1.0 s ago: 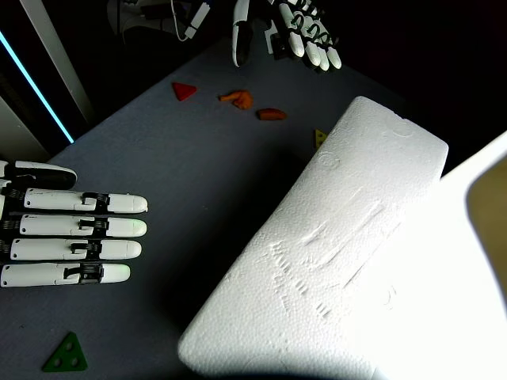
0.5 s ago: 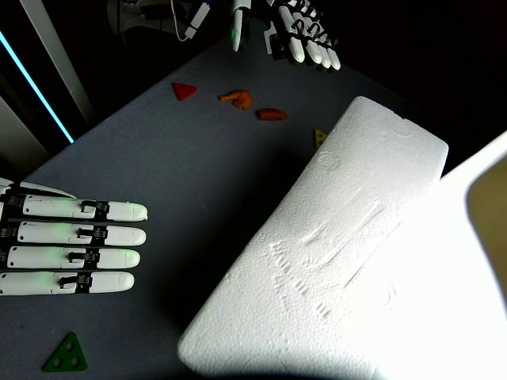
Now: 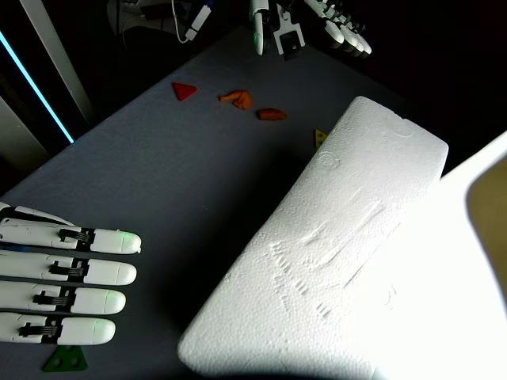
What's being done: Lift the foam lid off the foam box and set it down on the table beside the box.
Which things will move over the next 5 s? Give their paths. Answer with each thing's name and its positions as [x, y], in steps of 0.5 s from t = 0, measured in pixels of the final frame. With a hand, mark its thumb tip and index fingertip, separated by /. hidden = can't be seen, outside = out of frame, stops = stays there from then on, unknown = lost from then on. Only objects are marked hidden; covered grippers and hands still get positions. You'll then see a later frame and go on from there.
white foam lid: [333, 250] [333, 250] [333, 250] [333, 250] [333, 250] [334, 248] [337, 242] [340, 236] [314, 222] [269, 203] [239, 195]
left robot hand: [77, 228]/[141, 243] [110, 264]/[131, 305] [142, 300]/[121, 368] [177, 316]/[166, 378] [192, 326]/[185, 378] [203, 316]/[195, 378] [205, 306]/[198, 378] [207, 295]/[201, 378] [171, 272]/[188, 369] [110, 240]/[164, 351] [81, 225]/[143, 332]
right robot hand: [260, 55]/[341, 43] [283, 75]/[375, 66] [306, 96]/[408, 90] [319, 109]/[418, 104] [322, 121]/[419, 121] [327, 123]/[422, 121] [330, 120]/[422, 110] [333, 116]/[422, 99] [320, 100]/[407, 80] [296, 74]/[382, 56] [274, 67]/[358, 53]

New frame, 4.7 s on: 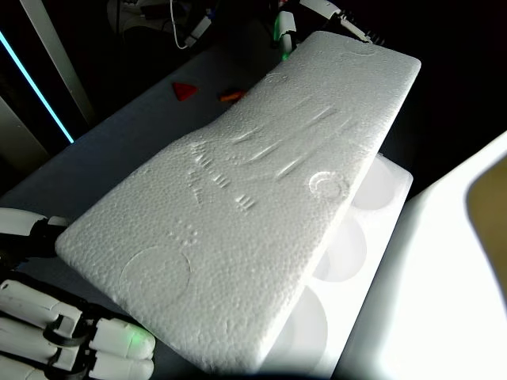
white foam lid: [250, 196] [231, 194] [213, 193] [204, 196] [210, 207] [216, 217] [211, 206] [206, 195] [199, 196] [209, 211] [219, 219]
left robot hand: [86, 227]/[154, 344] [78, 224]/[136, 324] [71, 221]/[117, 304] [67, 225]/[106, 298] [68, 239]/[106, 312] [70, 253]/[105, 326] [62, 230]/[100, 303] [54, 208]/[95, 281] [50, 209]/[94, 276] [47, 222]/[91, 288] [51, 205]/[101, 264]
right robot hand: [287, 64]/[372, 46] [266, 68]/[349, 58] [245, 73]/[325, 70] [233, 78]/[310, 80] [234, 85]/[308, 87] [236, 92]/[306, 94] [230, 83]/[300, 86] [224, 74]/[293, 77] [217, 75]/[284, 82] [221, 75]/[287, 92] [231, 60]/[305, 74]

